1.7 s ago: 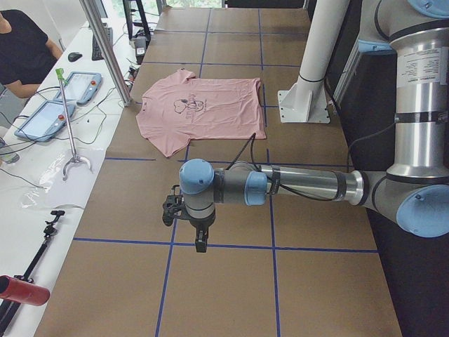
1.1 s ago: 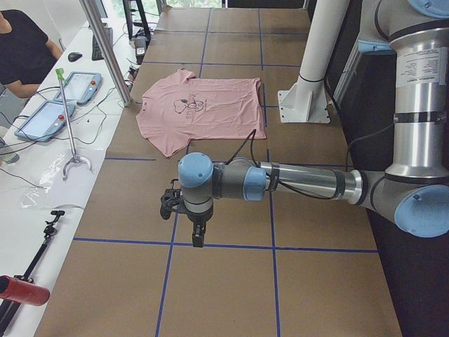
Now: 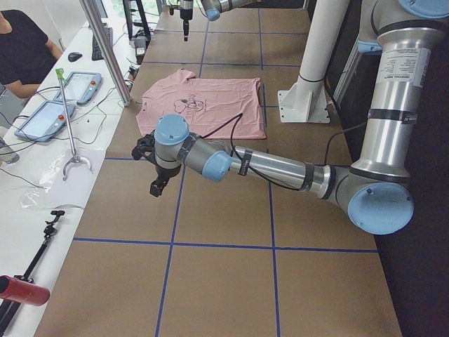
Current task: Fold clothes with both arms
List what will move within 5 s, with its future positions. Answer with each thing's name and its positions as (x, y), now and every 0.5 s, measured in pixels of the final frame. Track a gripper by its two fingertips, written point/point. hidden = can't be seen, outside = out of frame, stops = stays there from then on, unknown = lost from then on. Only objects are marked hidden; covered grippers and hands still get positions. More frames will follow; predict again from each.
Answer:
robot's left gripper: (160, 194)/(174, 174) (157, 186)/(170, 167) (147, 178)/(160, 160) (146, 177)/(159, 159) stops
robot's right gripper: (187, 40)/(187, 34) (181, 59)/(181, 53) (184, 70)/(183, 63) (183, 72)/(183, 65) (182, 72)/(182, 66) (182, 71)/(182, 70) (180, 70)/(179, 69) (180, 69)/(180, 69) (179, 82)/(178, 82) (173, 87)/(173, 87) (172, 90)/(172, 87)

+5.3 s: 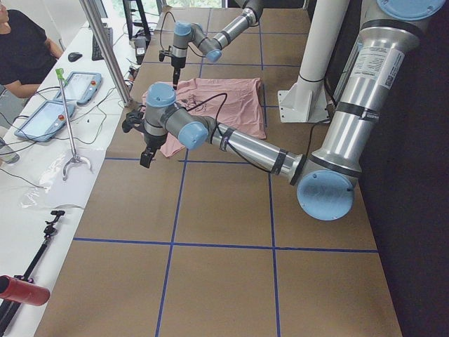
robot's left gripper: (146, 167)/(157, 150) (163, 151)/(166, 135) (164, 156)/(166, 142) (164, 158)/(165, 145) (164, 160)/(166, 147) (165, 161)/(166, 148) (165, 157)/(166, 151) (165, 152)/(165, 152) (166, 128)/(166, 128) (171, 110)/(170, 110) (171, 113)/(170, 111)
robot's right gripper: (175, 90)/(176, 85) (188, 75)/(192, 67) (199, 58)/(201, 50) (202, 54)/(203, 46) stops

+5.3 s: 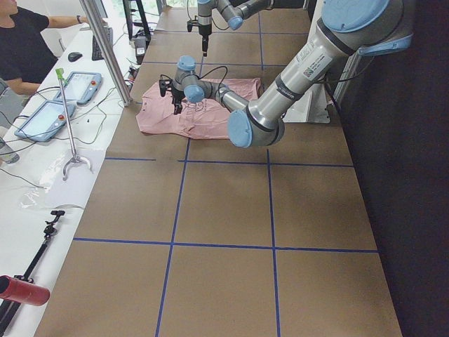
robot's left gripper: (175, 114)/(173, 106) (193, 113)/(191, 99) (210, 104)/(208, 89) (210, 102)/(209, 87) (210, 102)/(209, 87) (210, 103)/(209, 88) (212, 104)/(210, 89) (243, 118)/(237, 105) (261, 134)/(252, 123) (266, 141)/(257, 130) (267, 142)/(258, 132)
robot's right gripper: (205, 57)/(206, 49) (220, 63)/(222, 57) (248, 76)/(250, 69) (257, 84)/(257, 76) (257, 84)/(258, 79) (258, 83)/(258, 81) (257, 81)/(257, 81) (256, 76)/(256, 76) stops

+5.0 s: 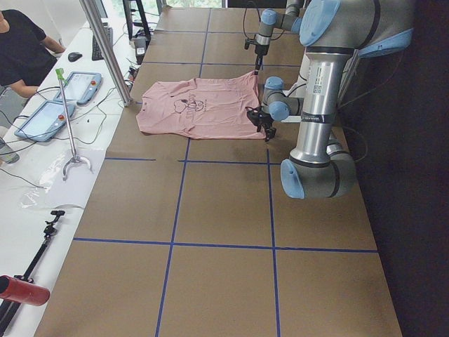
pink t-shirt: (203, 108) (203, 108) (204, 108) (204, 107) (212, 106) (223, 104) (232, 103) (224, 104) (215, 106) (211, 106) (210, 106)
robot's left gripper: (266, 142)/(258, 132) (264, 139)/(260, 134) (263, 133)/(262, 132) (262, 129)/(262, 129) (268, 123)/(268, 123) (281, 114)/(281, 114) (293, 106)/(293, 106) (271, 103)/(271, 103) (234, 106)/(234, 106) (207, 113)/(207, 113) (194, 122)/(194, 121)
robot's right gripper: (256, 75)/(256, 75) (255, 75)/(255, 74) (255, 74)/(255, 74) (254, 73)/(254, 73) (259, 69)/(259, 69) (277, 61)/(277, 61) (279, 57)/(279, 57) (258, 55)/(257, 55) (228, 60)/(228, 60) (202, 61)/(203, 60) (188, 67)/(188, 67)

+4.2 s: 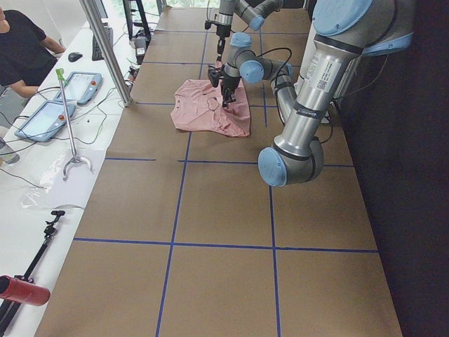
robot's left gripper: (223, 107)/(223, 107) (202, 117)/(202, 117) (190, 123)/(190, 123) (188, 122)/(188, 122) (188, 123)/(188, 123) (189, 125)/(188, 125) (188, 129)/(188, 128) (187, 131)/(187, 131) (188, 134)/(187, 131) (190, 133)/(187, 122) (195, 121)/(192, 107)
robot's right gripper: (218, 61)/(218, 61) (196, 62)/(196, 62) (186, 69)/(186, 69) (188, 72)/(188, 72) (195, 75)/(195, 75) (195, 76)/(195, 75) (191, 77)/(191, 77) (188, 77)/(188, 77) (190, 78)/(191, 76) (195, 76)/(196, 71) (213, 78)/(215, 74)

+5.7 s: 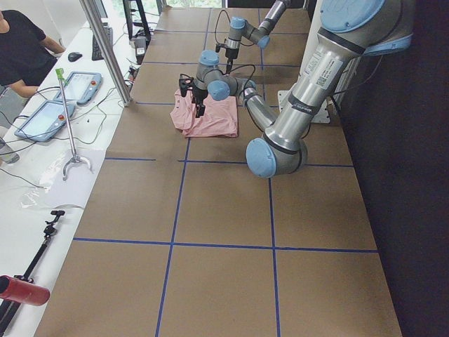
pink t-shirt: (207, 107) (210, 106) (213, 105) (222, 101) (238, 95) (242, 95) (243, 95) (243, 95) (243, 95) (240, 96) (235, 98)
robot's left gripper: (197, 118)/(194, 104) (198, 120)/(194, 107) (198, 120)/(195, 107) (200, 120)/(197, 106) (204, 119)/(201, 106) (213, 116)/(209, 103) (240, 121)/(231, 110) (244, 127)/(236, 118) (242, 128)/(236, 121) (238, 124)/(238, 124) (210, 122)/(210, 121)
robot's right gripper: (226, 79)/(227, 76) (227, 80)/(227, 79) (231, 78)/(231, 78) (251, 76)/(251, 76) (277, 76)/(276, 76) (284, 76)/(283, 74) (267, 71)/(267, 69) (260, 68)/(260, 67) (259, 67)/(259, 66) (258, 67)/(259, 66) (255, 66)/(256, 65)

